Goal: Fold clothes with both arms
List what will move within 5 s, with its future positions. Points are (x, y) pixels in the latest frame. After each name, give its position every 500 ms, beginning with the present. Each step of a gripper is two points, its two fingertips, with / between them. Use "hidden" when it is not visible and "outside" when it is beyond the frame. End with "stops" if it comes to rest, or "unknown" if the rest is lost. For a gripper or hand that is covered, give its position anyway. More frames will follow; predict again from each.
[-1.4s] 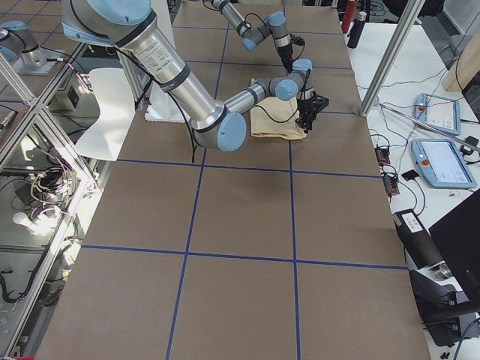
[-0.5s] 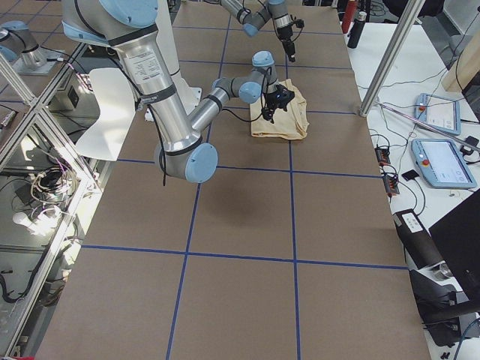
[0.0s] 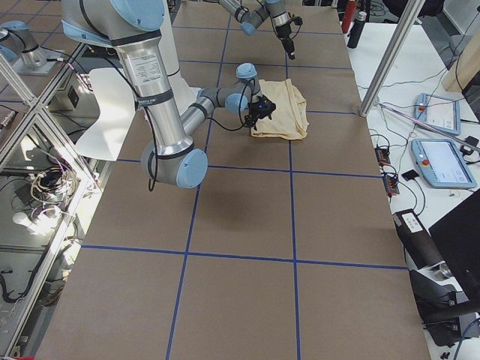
pale yellow shirt: (278, 110) (278, 110) (278, 110) (278, 110) (256, 116) (237, 120) (218, 124) stops
robot's left gripper: (291, 59)/(293, 60) (292, 58)/(294, 59) (292, 58)/(294, 59) (292, 58)/(294, 59) (288, 56)/(290, 57) (278, 56)/(280, 56) (263, 62)/(265, 62) (242, 81)/(245, 83) (232, 89)/(235, 91) stops
robot's right gripper: (270, 119)/(257, 129) (263, 130)/(249, 139) (260, 131)/(250, 137) (254, 130)/(253, 130) (224, 120)/(224, 120) (180, 117)/(180, 118) (195, 109)/(185, 115) (245, 99)/(230, 109) (263, 106)/(249, 116) (264, 109)/(250, 120) (265, 111)/(251, 121)

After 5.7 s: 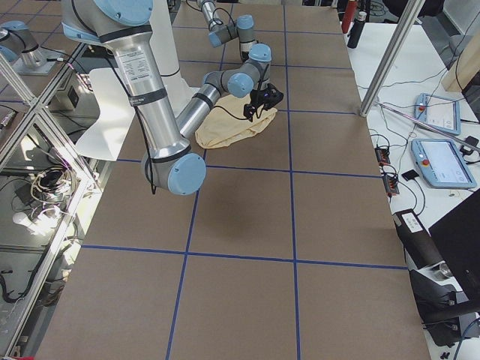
pale yellow shirt: (233, 119) (248, 113) (262, 107) (265, 106) (265, 106) (265, 106) (265, 106) (265, 106) (262, 107) (259, 107) (256, 107)
robot's left gripper: (250, 87)/(250, 87) (292, 86)/(292, 86) (301, 79)/(303, 80) (287, 61)/(289, 63) (286, 59)/(288, 60) (286, 59)/(288, 60) (286, 59)/(288, 61) (286, 59)/(288, 61) (285, 58)/(287, 59) (269, 58)/(273, 58) (244, 75)/(248, 76)
robot's right gripper: (265, 111)/(251, 121) (263, 107)/(250, 117) (257, 97)/(245, 108) (244, 100)/(230, 110) (234, 108)/(219, 115) (235, 110)/(220, 117) (234, 113)/(222, 119) (228, 115)/(227, 115) (227, 112)/(226, 113) (219, 113)/(219, 113) (214, 114)/(214, 115)

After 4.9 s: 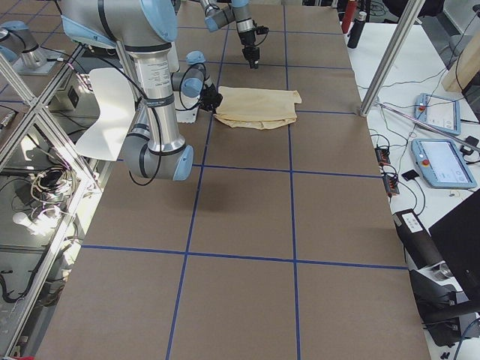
pale yellow shirt: (257, 107) (256, 108) (255, 108) (255, 108) (255, 108) (255, 108) (255, 108) (254, 106) (253, 104) (262, 106) (268, 107)
robot's left gripper: (248, 72)/(252, 73) (229, 82)/(233, 83) (221, 85)/(224, 87) (217, 87)/(220, 89) (216, 89)/(219, 90) (218, 89)/(220, 91) (219, 90)/(219, 90) (218, 81)/(218, 81) (235, 66)/(235, 66) (262, 73)/(262, 73) (278, 80)/(279, 80)
robot's right gripper: (214, 114)/(214, 115) (214, 114)/(213, 114) (214, 115)/(214, 115) (215, 115)/(214, 115) (215, 115)/(214, 115) (214, 115)/(214, 116) (214, 115)/(213, 115) (215, 113)/(214, 113) (226, 102)/(226, 102) (263, 104)/(262, 104) (286, 109)/(285, 110)

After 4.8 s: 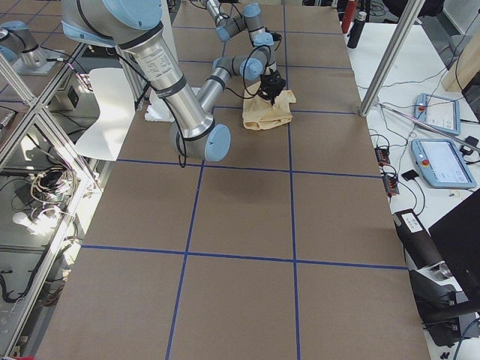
pale yellow shirt: (266, 107) (271, 106) (275, 105) stops
robot's left gripper: (272, 77)/(272, 77) (286, 82)/(286, 82) (294, 84)/(294, 84) (301, 77)/(305, 78) (301, 65)/(304, 67) (292, 40)/(291, 42) (285, 14)/(283, 18) outside outside outside outside
robot's right gripper: (278, 106)/(277, 106) (290, 113)/(290, 113) (294, 115)/(293, 116) (315, 108)/(302, 114) (322, 118)/(309, 128) (322, 148)/(314, 163) (312, 188)/(311, 210) (282, 215)/(283, 240) (272, 222)/(272, 247) (271, 224)/(271, 249) (268, 219)/(267, 244)

